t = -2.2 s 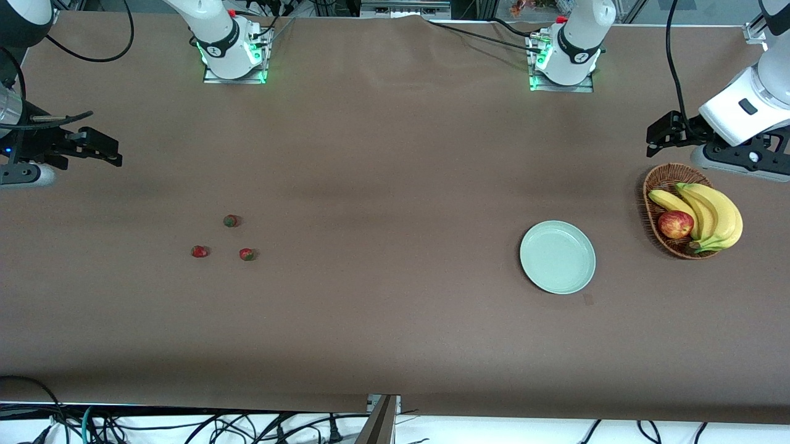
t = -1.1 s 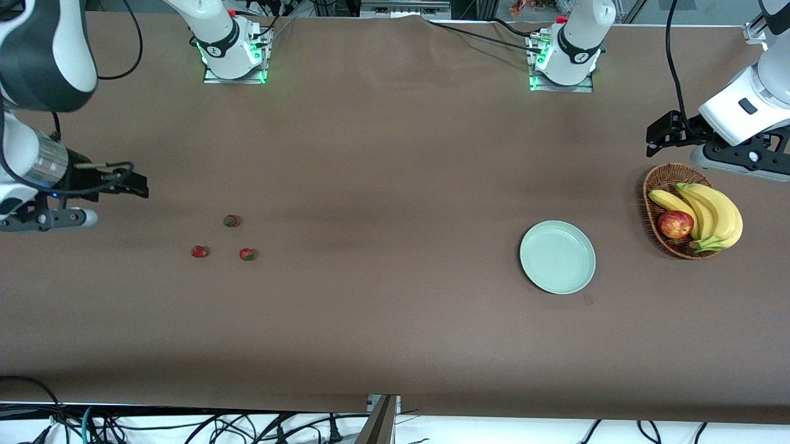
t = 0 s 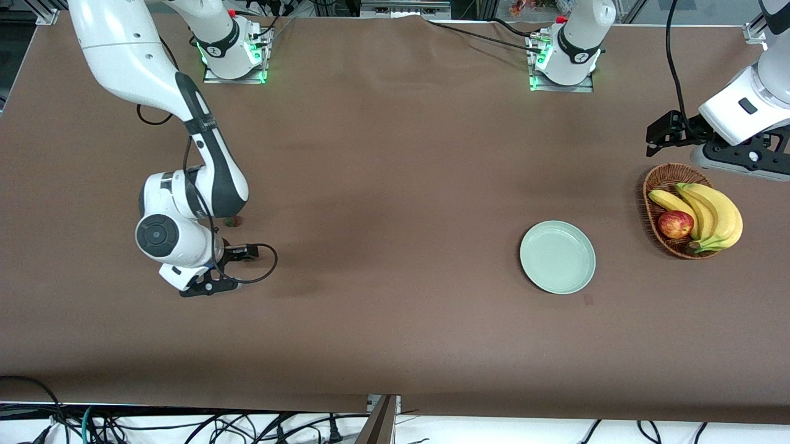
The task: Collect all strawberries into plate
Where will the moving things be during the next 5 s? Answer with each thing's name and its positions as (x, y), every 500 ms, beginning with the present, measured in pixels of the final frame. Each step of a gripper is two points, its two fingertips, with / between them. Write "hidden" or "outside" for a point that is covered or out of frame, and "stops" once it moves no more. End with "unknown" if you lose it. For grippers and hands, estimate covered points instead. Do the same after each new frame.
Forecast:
red strawberry: (247, 254) hidden hidden hidden hidden hidden hidden (458, 215) (454, 217) (452, 218) hidden
robot's left gripper: (650, 152)/(701, 162) (650, 152)/(701, 162) (650, 152)/(701, 162) (650, 152)/(701, 162) (650, 152)/(701, 162) (650, 152)/(701, 162) (649, 152)/(701, 162) (649, 152)/(701, 162) (619, 156)/(667, 169) (525, 201)/(563, 208) (456, 214)/(490, 212)
robot's right gripper: (215, 262)/(249, 257) (222, 257)/(254, 252) (228, 256)/(251, 253) (239, 256)/(250, 255) (296, 256)/(307, 257) (395, 235)/(405, 238) (445, 217)/(456, 218) (436, 223)/(460, 226) (361, 254)/(395, 261) (279, 272)/(314, 273) (212, 274)/(247, 270)

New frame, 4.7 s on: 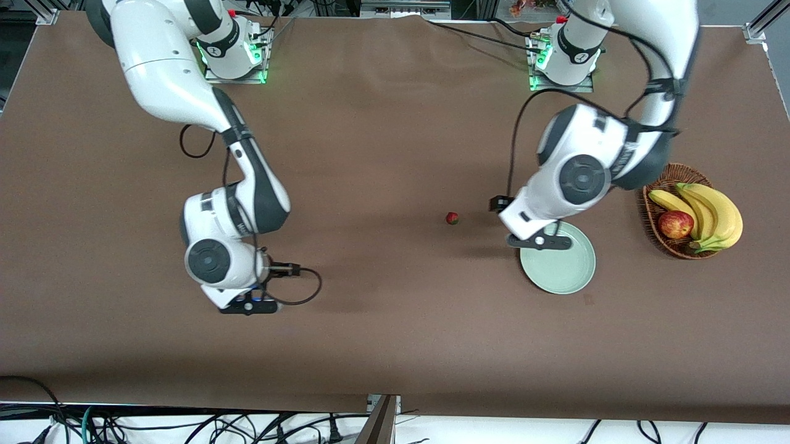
red strawberry: (452, 218) hidden hidden hidden hidden hidden hidden hidden hidden (563, 284) (563, 284)
robot's left gripper: (498, 209)/(535, 211) (447, 217)/(479, 215) (438, 219)/(468, 216) (444, 221)/(460, 220) (448, 224)/(459, 223) (501, 240)/(513, 240) (558, 256)/(570, 260) (567, 256)/(581, 262) (570, 258)/(604, 270) (597, 228)/(639, 242) (633, 193)/(684, 207)
robot's right gripper: (251, 272)/(286, 272) (195, 273)/(230, 269) (180, 263)/(213, 258) (182, 252)/(215, 248) (182, 252)/(214, 248) (192, 251)/(205, 250) (207, 258)/(219, 257) (299, 262)/(311, 263) (395, 236)/(407, 239) (448, 218)/(459, 221) (450, 212)/(474, 217)

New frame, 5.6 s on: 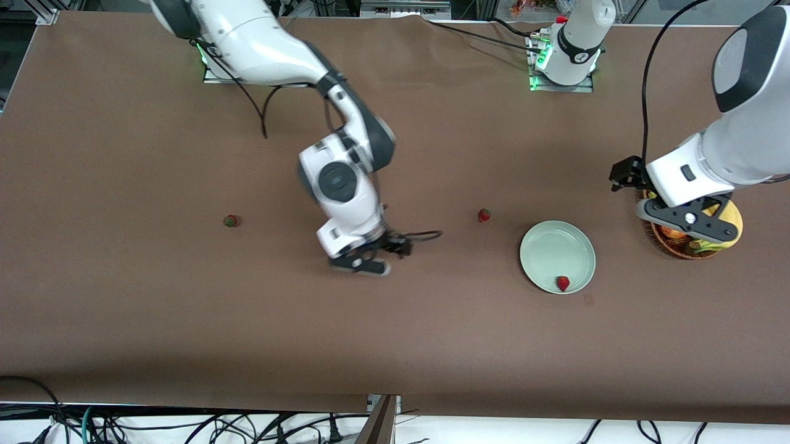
robot's left gripper: (616, 186)/(664, 203) (550, 197)/(589, 215) (481, 219)/(514, 233) (472, 215)/(502, 228) (471, 212)/(497, 222) (481, 217)/(490, 221) (523, 226)/(535, 229) (573, 247)/(584, 252) (574, 251)/(584, 256) (568, 247)/(589, 258) (563, 240)/(597, 257)
robot's right gripper: (365, 250)/(399, 256) (270, 266)/(306, 264) (213, 260)/(247, 254) (209, 240)/(241, 234) (214, 224)/(245, 218) (219, 221)/(242, 216) (227, 221)/(237, 219) (270, 240)/(282, 239) (365, 238)/(376, 239) (429, 223)/(440, 224) (454, 222)/(466, 222)

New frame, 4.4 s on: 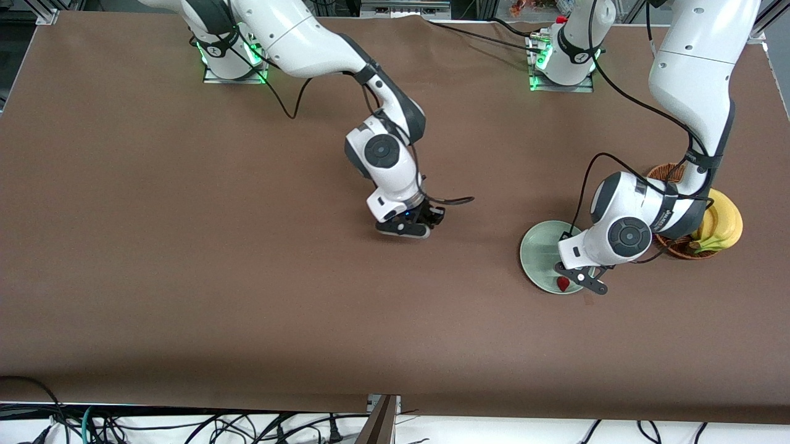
robot's left gripper: (570, 249)/(586, 257) (566, 244)/(598, 261) (559, 221)/(594, 237) (540, 216)/(575, 230) (473, 216)/(507, 220) (456, 219)/(488, 217) (444, 222)/(474, 216) (449, 225)/(473, 218) (458, 229)/(469, 226) (510, 241)/(522, 240) (543, 249)/(565, 252)
robot's right gripper: (421, 225)/(432, 226) (452, 223)/(462, 224) (444, 221)/(472, 223) (368, 253)/(404, 255) (265, 258)/(304, 256) (185, 245)/(229, 241) (120, 212)/(166, 209) (93, 174)/(142, 171) (64, 143)/(117, 142) (69, 144)/(122, 142) (71, 146)/(124, 144)

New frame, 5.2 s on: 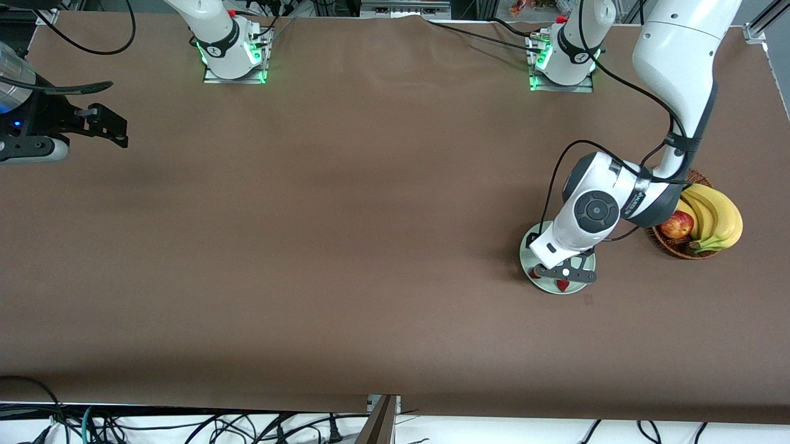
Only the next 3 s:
robot's left gripper: (537, 248)/(568, 252) (552, 249)/(593, 253) (597, 220)/(644, 222) (643, 172)/(699, 177) (648, 157)/(698, 161) (639, 153)/(690, 160) (648, 160)/(701, 166)

